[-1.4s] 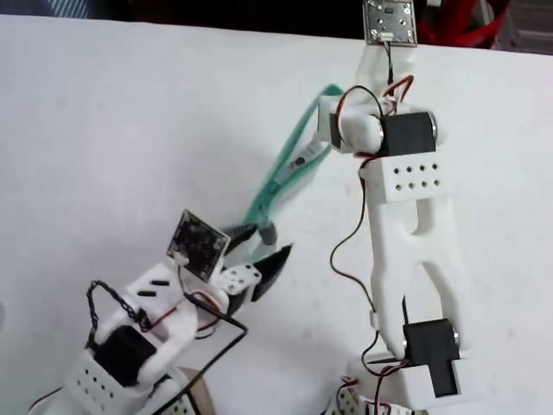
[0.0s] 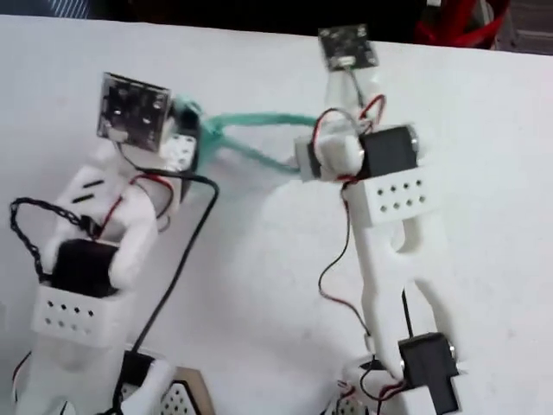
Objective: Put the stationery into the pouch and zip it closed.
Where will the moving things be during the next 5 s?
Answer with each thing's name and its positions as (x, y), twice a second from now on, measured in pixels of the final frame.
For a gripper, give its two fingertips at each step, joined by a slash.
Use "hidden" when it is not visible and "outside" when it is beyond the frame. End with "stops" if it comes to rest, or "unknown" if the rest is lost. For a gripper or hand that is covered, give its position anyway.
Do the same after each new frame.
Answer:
clear zip pouch with teal trim: (257, 160) (244, 157) (231, 154) (218, 150) (218, 150) (218, 150) (211, 153) (210, 152) (201, 149) (175, 137) (157, 120)
left gripper: (181, 110)/(189, 109) (173, 112)/(180, 111) (165, 114)/(171, 113) (156, 116)/(162, 115) (156, 116)/(162, 115) (156, 116)/(162, 115) (156, 116)/(162, 115) (154, 115)/(160, 114) (150, 113)/(156, 113) (142, 113)/(154, 115) (124, 122)/(156, 128)
right gripper: (304, 162)/(313, 157) (289, 170)/(313, 152) (273, 178)/(313, 148) (257, 187)/(314, 143) (269, 207)/(314, 182) (252, 197)/(324, 163) (219, 188)/(243, 168) (215, 181)/(241, 162) (204, 173)/(230, 151) (181, 159)/(203, 141) (174, 146)/(196, 129)

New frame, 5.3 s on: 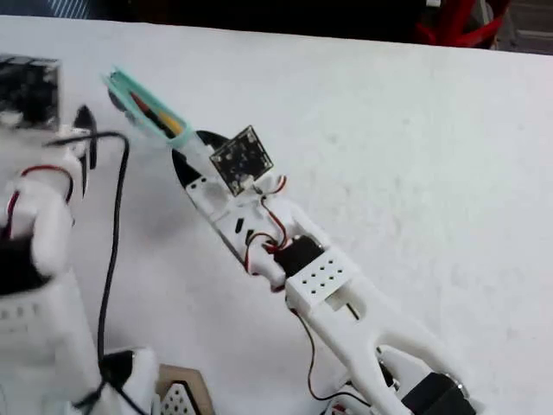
clear zip pouch with teal trim: (162, 126) (167, 121) (168, 119) (173, 118) (173, 119) (171, 119) (170, 119) (170, 118) (172, 119) (167, 119) (156, 131)
left gripper: (50, 109)/(84, 105) (76, 121)/(113, 122) (88, 119)/(128, 114) (102, 106)/(140, 100) (113, 95)/(144, 101) (115, 89)/(126, 90) (100, 75)/(108, 73) (102, 63)/(110, 62) (146, 95)/(153, 96) (167, 128)/(174, 128) (180, 147)/(187, 149)
right gripper: (173, 148)/(195, 131) (179, 143)/(201, 127) (181, 141)/(204, 125) (183, 139)/(206, 124) (181, 139)/(204, 125) (181, 140)/(203, 125) (181, 141)/(203, 126) (181, 142)/(204, 127) (184, 141)/(208, 128) (183, 143)/(208, 131) (185, 141)/(212, 125)

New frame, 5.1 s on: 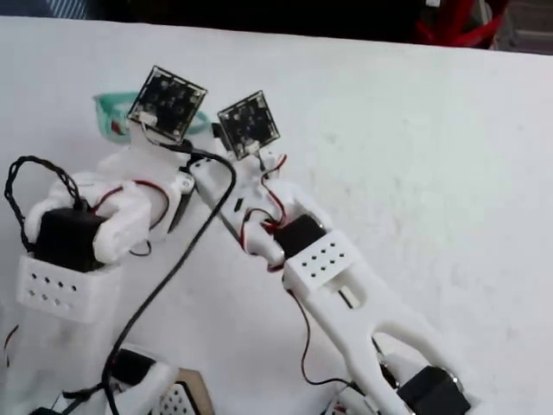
clear zip pouch with teal trim: (154, 134) (102, 173) (140, 192) (139, 194) (141, 209) (142, 216) (151, 214) (175, 213) (184, 213) (177, 209) (177, 200)
left gripper: (182, 150)/(189, 152) (232, 197)/(239, 201) (197, 171)/(204, 173) (180, 150)/(189, 150) (173, 176)/(182, 176) (148, 222)/(159, 224) (131, 222)/(141, 225) (121, 197)/(130, 199) (93, 168)/(103, 168) (53, 142)/(62, 141) (36, 125)/(58, 123)
right gripper: (185, 141)/(213, 124) (192, 163)/(211, 154) (201, 160)/(210, 153) (244, 154)/(258, 144) (207, 203)/(243, 164) (176, 216)/(213, 157) (179, 217)/(200, 187) (196, 221)/(210, 206) (202, 224)/(217, 209) (200, 224)/(214, 209) (201, 208)/(216, 195)

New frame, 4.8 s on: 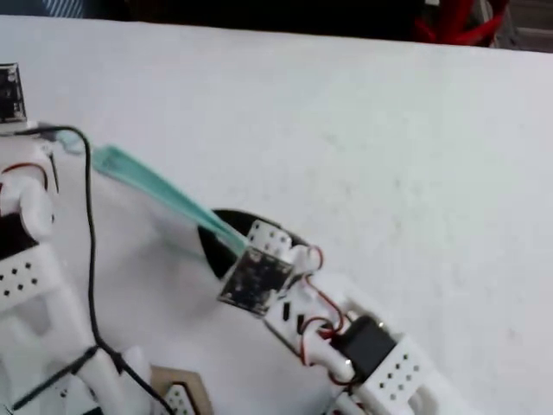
clear zip pouch with teal trim: (173, 207) (184, 188) (209, 172) (273, 174) (289, 212) (302, 242) (302, 242) (301, 241) (296, 226) (288, 202) (284, 191)
left gripper: (29, 126)/(38, 125) (45, 123)/(87, 119) (64, 130)/(132, 126) (97, 174)/(157, 177) (131, 197)/(184, 203) (151, 214)/(198, 220) (103, 218)/(150, 214) (83, 223)/(128, 215) stops
right gripper: (198, 224)/(212, 209) (205, 184)/(222, 174) (231, 147)/(251, 143) (320, 135)/(338, 138) (346, 186)/(360, 182) (354, 237)/(363, 225) (313, 283)/(313, 267) (284, 302)/(281, 287) (255, 281)/(253, 267) (227, 243)/(228, 228) (213, 224)/(215, 209)

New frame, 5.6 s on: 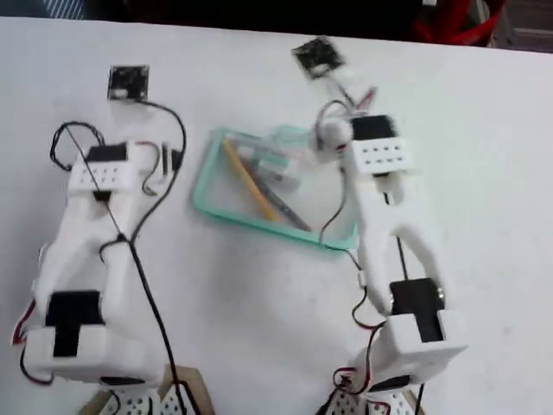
clear zip pouch with teal trim: (283, 190) (283, 190) (282, 199) (279, 201) stops
left gripper: (132, 161)/(181, 161) (152, 138)/(193, 140) (170, 156)/(206, 162) (132, 101)/(163, 102) (98, 110)/(119, 108) (67, 160)/(73, 159) (107, 193)/(112, 192) (130, 199)/(135, 199) (138, 226)/(144, 226) (145, 252)/(151, 252) (152, 277)/(158, 278)
right gripper: (323, 158)/(336, 150) (340, 151)/(350, 147) (326, 156)/(335, 150) (338, 133)/(348, 129) (365, 150)/(374, 147) (403, 194)/(410, 193) (416, 212)/(424, 212) (396, 205)/(403, 205) (371, 224)/(378, 223) (353, 255)/(361, 253) (335, 287)/(343, 283)

